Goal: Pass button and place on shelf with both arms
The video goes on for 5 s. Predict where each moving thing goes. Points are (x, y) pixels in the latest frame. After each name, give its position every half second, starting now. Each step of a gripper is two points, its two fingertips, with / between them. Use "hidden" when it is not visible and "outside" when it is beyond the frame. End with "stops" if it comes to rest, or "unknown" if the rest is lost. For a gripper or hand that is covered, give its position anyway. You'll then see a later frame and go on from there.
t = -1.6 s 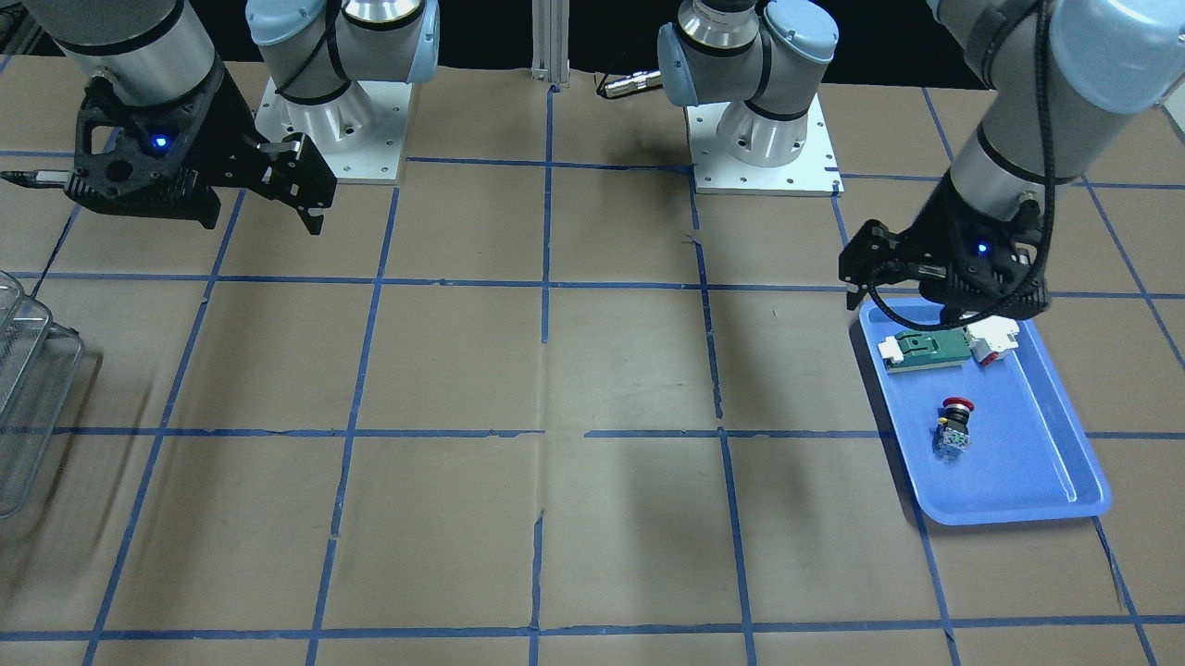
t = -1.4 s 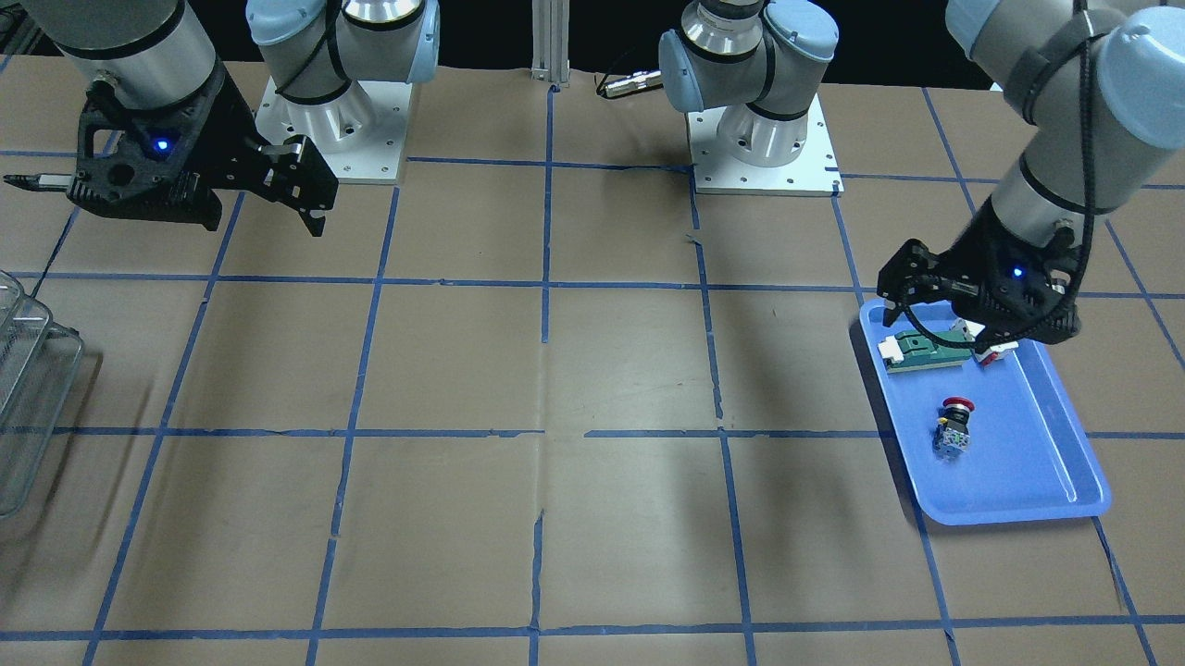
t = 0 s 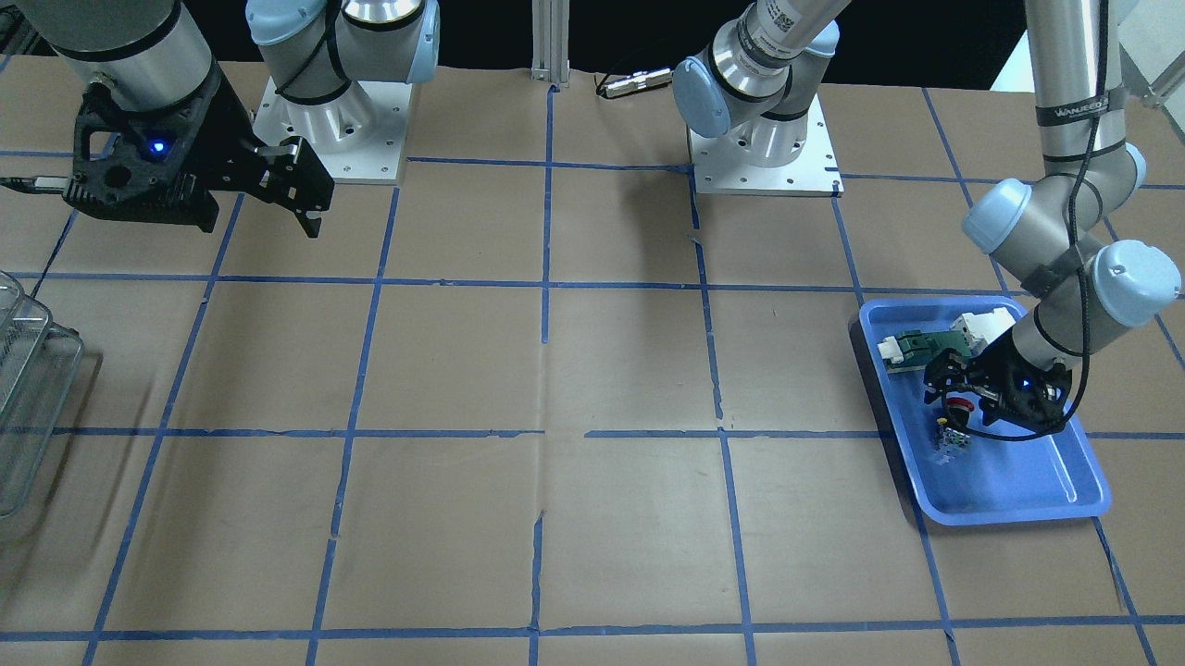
red-capped push button: (954, 426) (948, 428) (908, 445) (753, 435) (569, 358) (454, 304) (434, 280) (414, 256) (405, 240) (388, 207) (362, 159)
robot's left gripper: (981, 420)/(925, 399) (967, 421)/(940, 410) (942, 451)/(918, 428) (770, 467)/(757, 433) (562, 415)/(564, 380) (435, 333)/(445, 299) (412, 309)/(425, 277) (412, 300)/(424, 268) (412, 292)/(424, 261) (397, 269)/(410, 238) (367, 217)/(383, 189)
robot's right gripper: (312, 227)/(217, 222) (311, 228)/(217, 223) (312, 229)/(217, 224) (309, 229)/(214, 224) (279, 229)/(179, 219) (291, 224)/(191, 221) (297, 213)/(198, 246) (296, 142)/(213, 208) (328, 100)/(275, 172) (352, 120)/(325, 185) (368, 121)/(345, 186)

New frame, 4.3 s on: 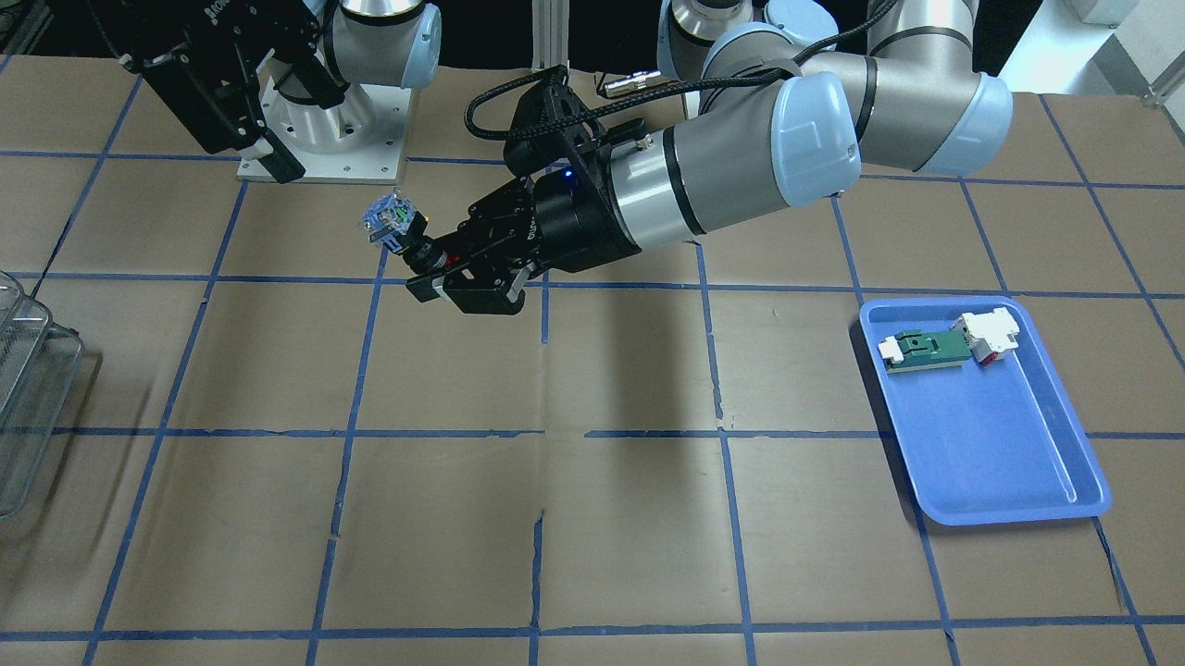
red-capped push button: (404, 233) (368, 172) (359, 150) (332, 160) (297, 179) (262, 199) hidden hidden hidden hidden hidden
robot's left gripper: (410, 285)/(422, 253) (372, 232)/(388, 203) (366, 208)/(383, 180) (366, 207)/(383, 179) (384, 223)/(411, 165) (489, 280)/(487, 207) (669, 300)/(611, 233) (794, 282)/(700, 254) (805, 263)/(709, 254) (799, 253)/(707, 247) (779, 239)/(691, 229)
robot's right gripper: (336, 108)/(298, 175) (366, 124)/(343, 188) (367, 121)/(343, 185) (363, 136)/(350, 171) (360, 138)/(349, 166) (290, 167)/(273, 198) (43, 254)/(3, 283) outside outside outside outside

